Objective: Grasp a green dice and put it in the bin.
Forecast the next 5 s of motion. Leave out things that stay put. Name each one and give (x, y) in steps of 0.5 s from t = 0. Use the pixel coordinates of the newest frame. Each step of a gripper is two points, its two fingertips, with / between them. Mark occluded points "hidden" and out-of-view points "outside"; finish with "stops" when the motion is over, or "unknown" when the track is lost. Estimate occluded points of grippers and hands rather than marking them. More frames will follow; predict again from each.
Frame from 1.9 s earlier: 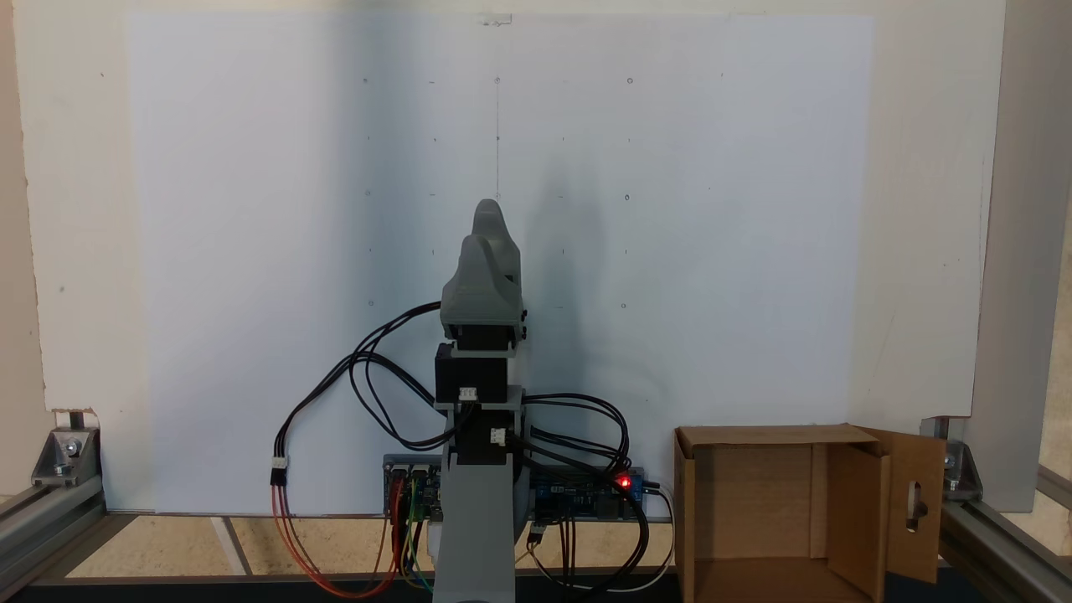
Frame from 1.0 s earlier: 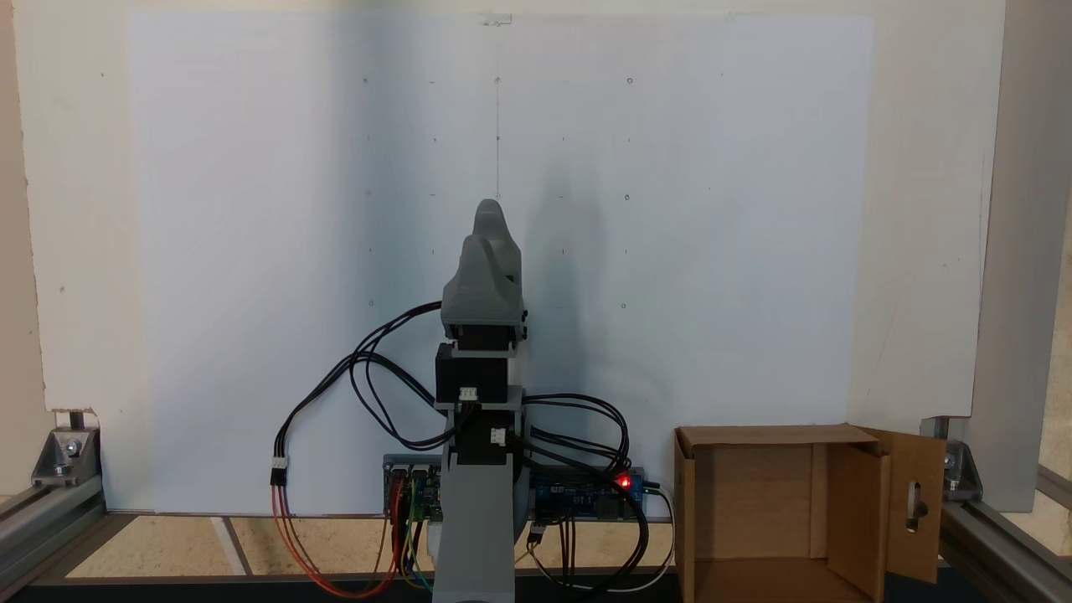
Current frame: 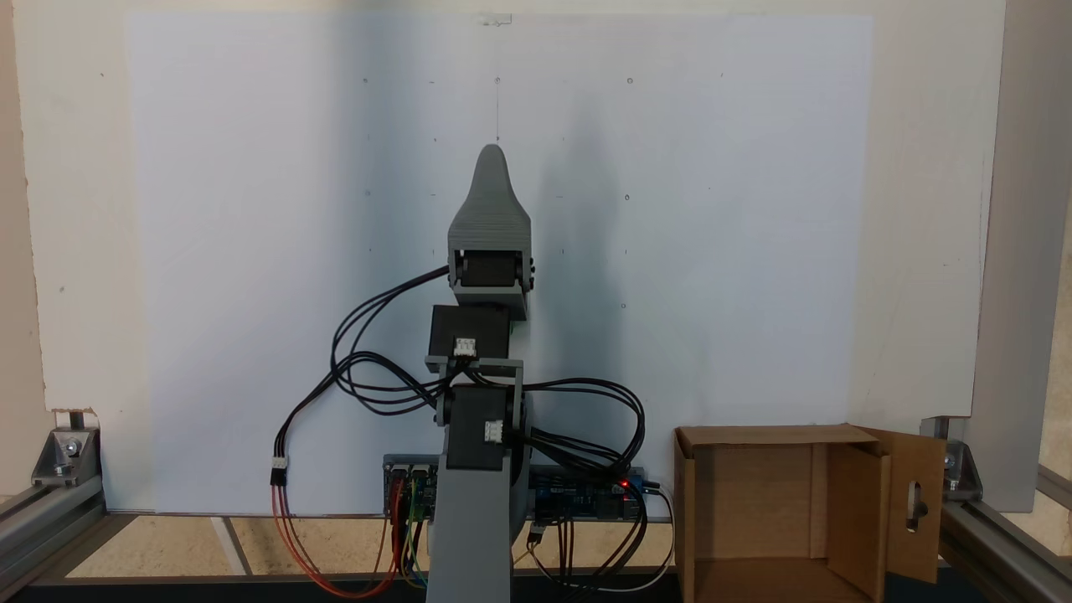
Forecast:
grey robot gripper: (491, 147)/(491, 157) (487, 193)/(489, 211) (489, 283)/(489, 312) (486, 287)/(487, 332) (484, 280)/(486, 341) (486, 269)/(487, 337) (491, 275)/(490, 340) (495, 274)/(492, 339) (497, 265)/(494, 334) stops

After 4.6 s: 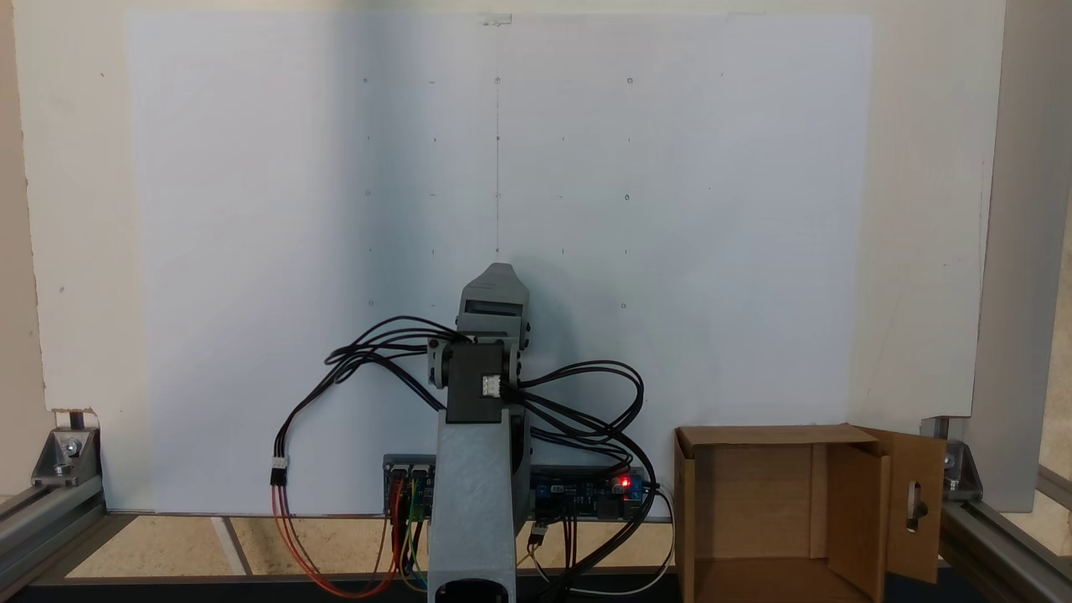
green dice: hidden hidden hidden hidden hidden hidden (699, 336) (750, 456) (788, 495) hidden (750, 497)
grey robot gripper: (501, 266)/(496, 335) (502, 261)/(497, 329) (503, 266)/(498, 328) (499, 283)/(498, 328) (491, 276)/(487, 322) (537, 266)/(526, 312) (721, 321)/(681, 354) (773, 458)/(727, 464) (809, 522)/(747, 515) (871, 469)/(813, 475) (725, 255)/(703, 272)

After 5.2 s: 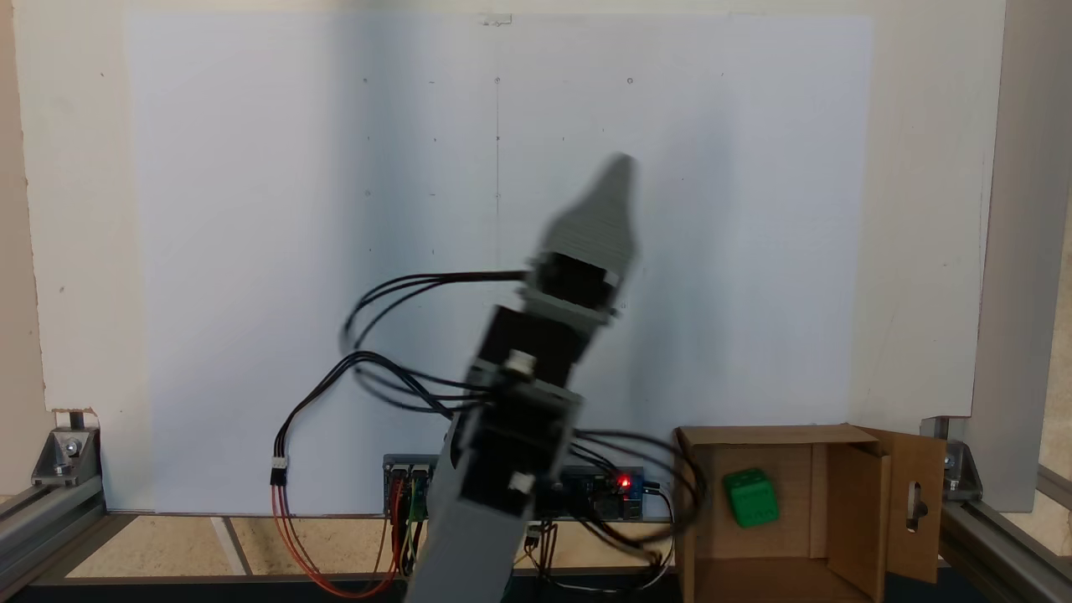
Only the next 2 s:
grey robot gripper: (625, 157)/(618, 176) (472, 148)/(474, 160) (477, 167)/(478, 173) (493, 187)/(493, 187) (508, 208)/(508, 202)

